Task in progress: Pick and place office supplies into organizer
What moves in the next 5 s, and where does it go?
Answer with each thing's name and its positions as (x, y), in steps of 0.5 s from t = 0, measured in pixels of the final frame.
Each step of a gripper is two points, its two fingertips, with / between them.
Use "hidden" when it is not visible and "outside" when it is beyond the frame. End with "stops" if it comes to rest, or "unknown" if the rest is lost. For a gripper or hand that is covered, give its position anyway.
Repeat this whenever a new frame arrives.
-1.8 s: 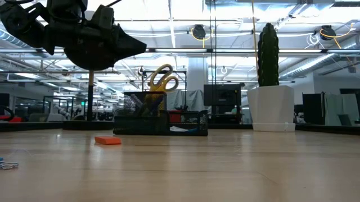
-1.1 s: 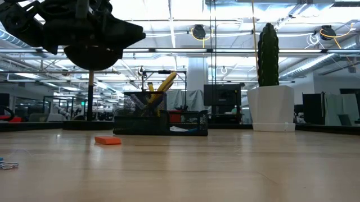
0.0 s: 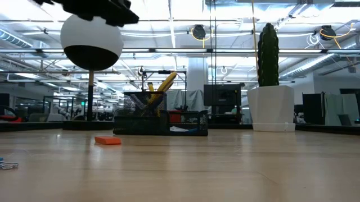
robot's left gripper: (138, 19)/(121, 13) (116, 33)/(94, 30) (109, 40)/(87, 37) (100, 68)/(75, 68) (121, 78)/(92, 77) (120, 101)/(91, 102) (122, 123)/(93, 126) (122, 135)/(91, 138) (124, 145)/(94, 150) (118, 146)/(86, 149) (113, 147)/(81, 150)

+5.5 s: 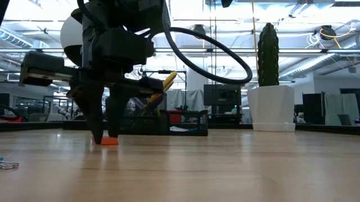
orange eraser: (105, 140) (105, 140) (114, 132) (128, 119) (137, 109) (139, 108) (140, 108) (140, 112) (136, 127) stops
robot's left gripper: (103, 148)/(94, 149) (106, 148)/(96, 149) (121, 131)/(113, 132) (132, 116)/(126, 117) (144, 106)/(139, 108) (145, 105)/(141, 108) (147, 106)/(143, 108) (147, 106)/(143, 108) (149, 104)/(140, 110) (148, 102)/(137, 109) (141, 99)/(126, 107)

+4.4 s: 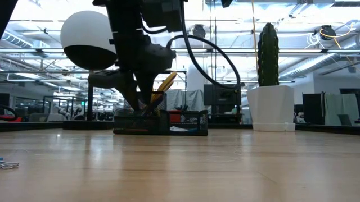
robot's left gripper: (149, 103)/(138, 109) (143, 99)/(130, 107) (128, 101)/(106, 109) (103, 97)/(64, 103) (76, 93)/(21, 98) (61, 94)/(4, 88) (59, 103)/(7, 96) (49, 106)/outside (31, 125)/outside (23, 126)/outside (23, 126)/outside

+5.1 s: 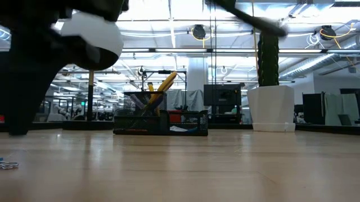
blue binder clip: (5, 164) (5, 164) (5, 164) (5, 164) (5, 164) (13, 160) (15, 159) (57, 137) (109, 109) (141, 102) (146, 103)
robot's left gripper: (19, 134)/outside (8, 168)/outside (31, 166)/outside (37, 165)/outside (26, 167)/outside (7, 171)/outside (10, 171)/outside (66, 110)/(57, 110) (117, 96)/(114, 97) (144, 96)/(144, 98) (147, 99)/(147, 101)

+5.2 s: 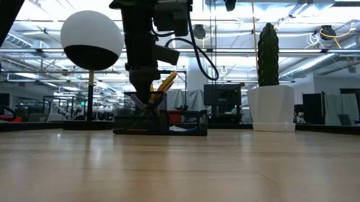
robot's left gripper: (147, 100)/(147, 102) (147, 102)/(147, 105) (149, 101)/(150, 105) (155, 100)/(155, 103) (159, 41)/(159, 39) outside outside outside (161, 5)/outside outside outside

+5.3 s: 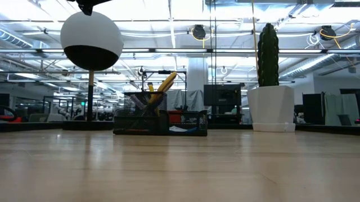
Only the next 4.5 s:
robot's left gripper: outside outside outside outside (113, 5)/outside outside outside outside outside outside

